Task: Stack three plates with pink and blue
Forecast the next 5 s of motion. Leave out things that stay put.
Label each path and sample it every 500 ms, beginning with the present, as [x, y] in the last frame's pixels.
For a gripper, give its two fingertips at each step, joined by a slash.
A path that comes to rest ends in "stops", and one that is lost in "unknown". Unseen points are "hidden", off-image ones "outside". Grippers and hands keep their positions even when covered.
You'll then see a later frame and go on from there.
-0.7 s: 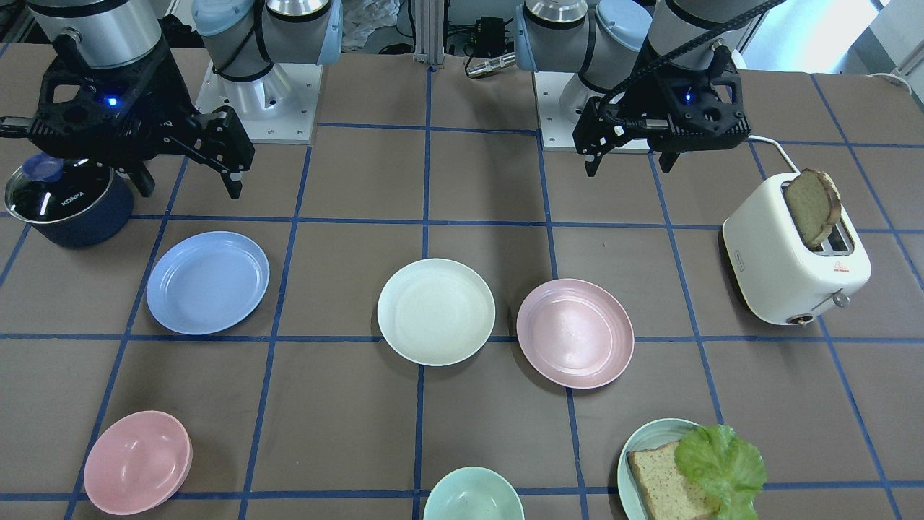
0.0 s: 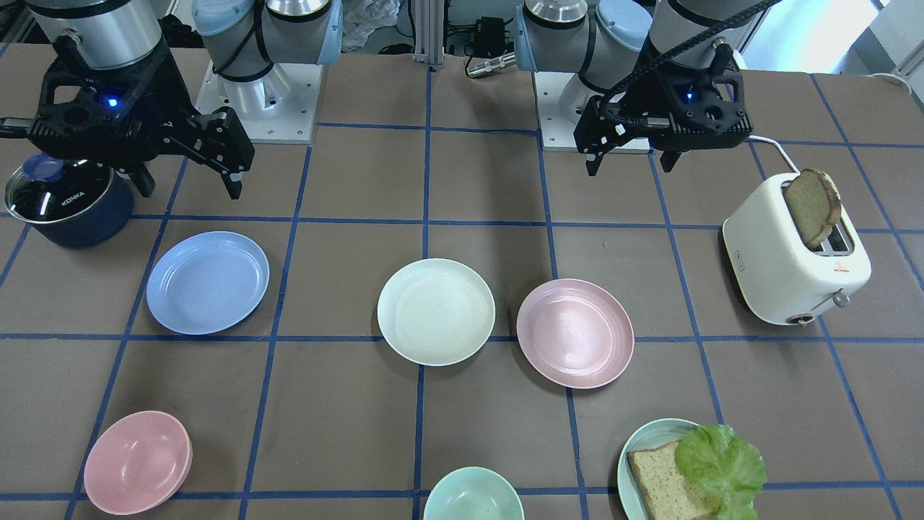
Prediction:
blue plate: [208, 282] [208, 282] [208, 282] [208, 282] [208, 282] [209, 282] [210, 282] [212, 282] [205, 282] [196, 283] [187, 283]
pink plate: [575, 332] [575, 332] [575, 332] [575, 332] [575, 332] [574, 333] [574, 336] [573, 339] [533, 331] [488, 321] [442, 310]
robot's left gripper: [660, 167]/[593, 171] [659, 167]/[592, 171] [643, 197]/[577, 197] [587, 261]/[533, 245] [562, 299]/[524, 270] [544, 301]/[524, 283] [541, 299]/[539, 298] [530, 300]/[527, 299] [451, 277]/[449, 276] [390, 268]/[388, 268] [392, 275]/[372, 270]
robot's right gripper: [235, 196]/[156, 194] [220, 211]/[144, 209] [165, 241]/[97, 239] [168, 268]/[112, 269] [179, 287]/[131, 289] [179, 290]/[140, 295] [169, 291]/[154, 293] [163, 285]/[160, 286] [146, 284]/[143, 284] [131, 283]/[128, 283] [128, 281]/[125, 281]

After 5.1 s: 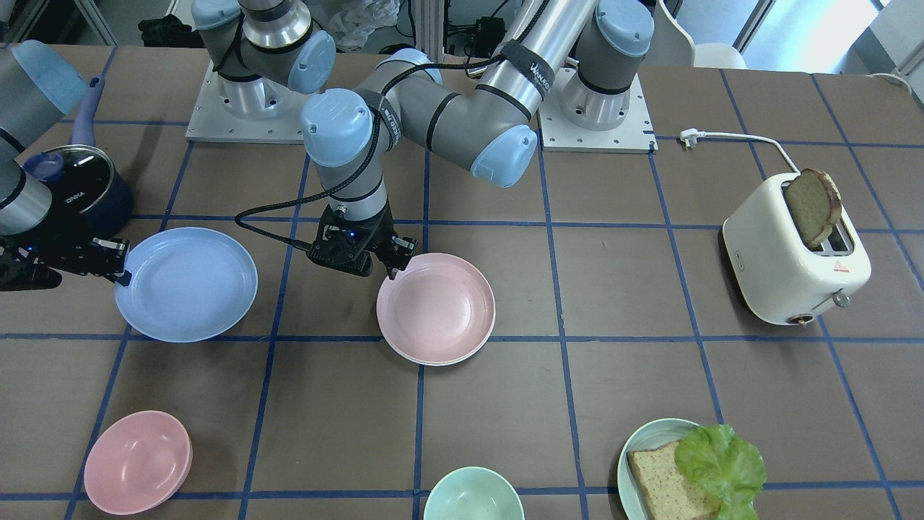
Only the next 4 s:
blue plate: [186, 283] [260, 286] [333, 288] [395, 294] [423, 305] [429, 307] stops
robot's left gripper: [396, 276]/[371, 270] [469, 282]/[411, 271] [566, 237]/[502, 236] [608, 171]/[542, 173] [622, 163]/[557, 167] stops
robot's right gripper: [129, 281]/[126, 281] [164, 281]/[161, 280] [260, 271]/[257, 271] [346, 276]/[344, 275] [370, 289]/[368, 288] [383, 300]/[349, 295] [334, 307]/[282, 301] [249, 261]/[182, 258] [235, 219]/[159, 218]

